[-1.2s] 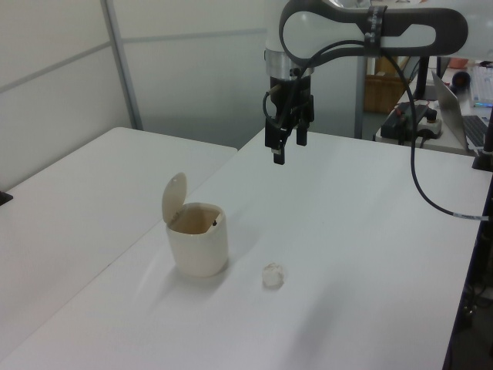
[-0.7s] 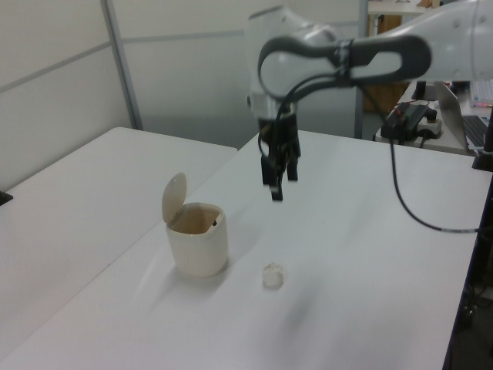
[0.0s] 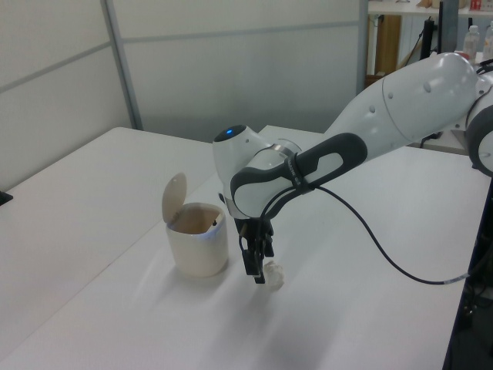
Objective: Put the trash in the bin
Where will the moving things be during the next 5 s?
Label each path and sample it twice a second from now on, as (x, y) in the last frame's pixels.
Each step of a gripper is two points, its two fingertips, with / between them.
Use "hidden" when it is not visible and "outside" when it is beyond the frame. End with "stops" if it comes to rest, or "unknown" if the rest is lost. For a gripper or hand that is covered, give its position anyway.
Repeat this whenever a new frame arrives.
crumpled white paper ball: (273, 275) (274, 275) (269, 252) (243, 226) (205, 210) hidden hidden hidden hidden hidden hidden
gripper: (269, 256)/(260, 281) (273, 265)/(268, 286) (270, 261)/(267, 270) (240, 200)/(235, 208) (205, 193)/(193, 204) (218, 185)/(195, 203) (258, 175)/(235, 195) (300, 149)/(274, 166) (304, 144)/(278, 159) stops

